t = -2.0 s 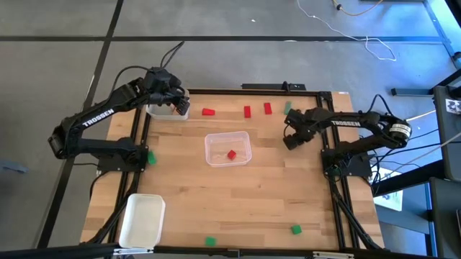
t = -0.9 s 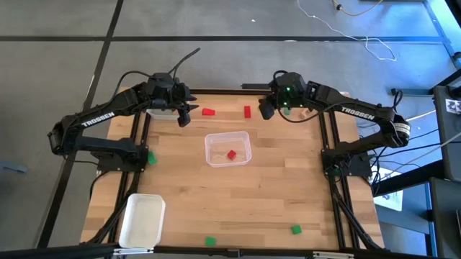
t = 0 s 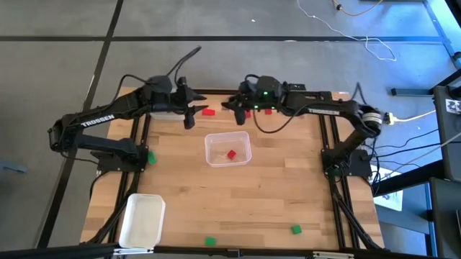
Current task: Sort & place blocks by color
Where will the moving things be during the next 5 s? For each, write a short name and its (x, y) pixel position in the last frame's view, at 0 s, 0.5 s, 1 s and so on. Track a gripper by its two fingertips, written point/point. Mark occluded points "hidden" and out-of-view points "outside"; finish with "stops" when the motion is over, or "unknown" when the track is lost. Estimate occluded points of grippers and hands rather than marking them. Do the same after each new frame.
natural wooden block: (226, 108) (200, 109) (185, 110) (179, 110) (179, 110) (176, 109) (171, 109) stops
robot's left gripper: (207, 99)/(208, 105) (197, 91)/(200, 98) (174, 86)/(177, 92) (172, 89)/(176, 95) (172, 89)/(176, 95) (173, 89)/(176, 95) (172, 92)/(175, 98) (166, 103)/(170, 108) (157, 123)/(161, 127) (155, 138)/(159, 142) (155, 136)/(159, 140)
robot's right gripper: (221, 104)/(222, 102) (194, 106)/(195, 103) (177, 105)/(178, 102) (177, 103)/(178, 100) (180, 101)/(181, 98) (179, 102)/(180, 98) (178, 98)/(180, 93) (195, 94)/(195, 89) (225, 104)/(226, 98) (233, 109)/(234, 103) (241, 102)/(241, 100)

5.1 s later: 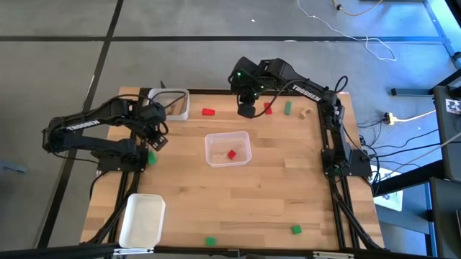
red rectangular block: (268, 108) (268, 108) (268, 108) (268, 108) (268, 108) (268, 108) (268, 108) (268, 108) (267, 108) (265, 108) (253, 118)
robot's right gripper: (241, 101)/(241, 100) (243, 97)/(245, 91) (252, 92)/(257, 86) (260, 92)/(266, 87) (260, 99)/(266, 95) (266, 108)/(272, 104) (265, 110)/(271, 107) (264, 111)/(270, 108) (265, 113)/(270, 111) (263, 111)/(266, 107) (253, 110)/(256, 106)

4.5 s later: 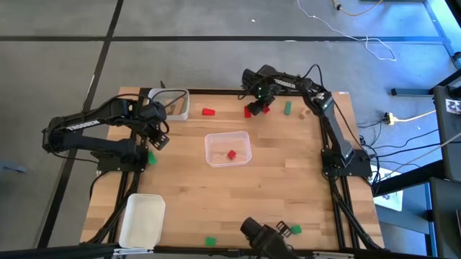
red rectangular block: (265, 108) (253, 118) (244, 125) hidden hidden (239, 149) stops
robot's left gripper: (157, 135)/(161, 139) (157, 135)/(161, 139) (157, 133)/(161, 137) (157, 133)/(161, 137) (157, 133)/(161, 137) (157, 135)/(161, 138) (172, 128)/(174, 133) (180, 128)/(182, 133) (183, 128)/(185, 133) (179, 136)/(181, 140) (161, 148)/(166, 150)
robot's right gripper: (263, 111)/(266, 107) (253, 110)/(256, 106) (237, 138)/(238, 133) (229, 148)/(230, 143) (234, 155)/(235, 147) (229, 152)/(231, 143) (227, 132)/(229, 121) (247, 121)/(250, 110) (264, 103)/(269, 92) (277, 112)/(285, 103) (273, 123)/(279, 115)

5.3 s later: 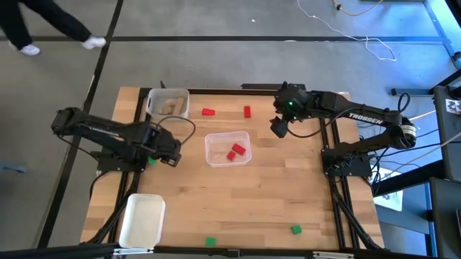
robot's left gripper: (162, 156)/(167, 158) (157, 158)/(162, 161) (165, 160)/(169, 164) (162, 156)/(165, 161) (149, 158)/(152, 163) (150, 160)/(153, 166) (156, 163)/(158, 168) (170, 161)/(171, 166) (170, 159)/(172, 165) (166, 167)/(172, 169) (168, 163)/(174, 162)
robot's right gripper: (270, 121)/(276, 113) (268, 121)/(273, 112) (265, 118)/(271, 110) (265, 118)/(271, 110) (265, 118)/(271, 110) (265, 118)/(271, 110) (265, 118)/(271, 109) (265, 118)/(271, 109) (265, 118)/(271, 109) (264, 127)/(266, 117) (264, 131)/(265, 121)

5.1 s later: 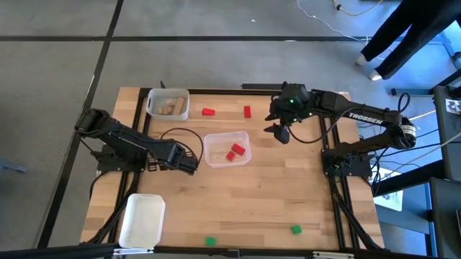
robot's left gripper: (168, 162)/(174, 161) (166, 165)/(172, 163) (164, 164)/(172, 160) (162, 162)/(170, 158) (165, 164)/(173, 159) (166, 164)/(174, 159) (166, 160)/(172, 158) (166, 159)/(171, 158) (167, 159)/(173, 159) (172, 159)/(177, 161) (167, 172)/(170, 178)

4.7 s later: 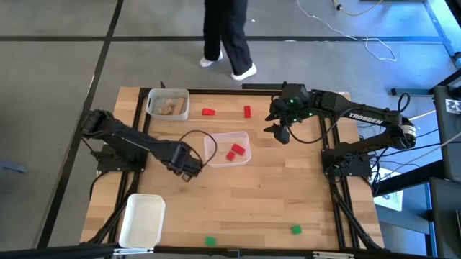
robot's left gripper: (172, 163)/(176, 166) (158, 188)/(160, 195) (139, 222)/(141, 228) (141, 220)/(143, 226) (141, 216)/(144, 223) (142, 219)/(145, 225) (141, 219)/(145, 226) (149, 218)/(153, 225) (157, 192)/(162, 198) (165, 163)/(170, 168) (167, 158)/(171, 164)
robot's right gripper: (264, 131)/(265, 121) (264, 131)/(265, 121) (263, 130)/(265, 120) (262, 129)/(263, 119) (262, 129)/(263, 119) (262, 129)/(263, 119) (262, 129)/(263, 119) (268, 114)/(277, 110) (280, 101)/(290, 101) (282, 107)/(292, 107) (281, 113)/(290, 113)

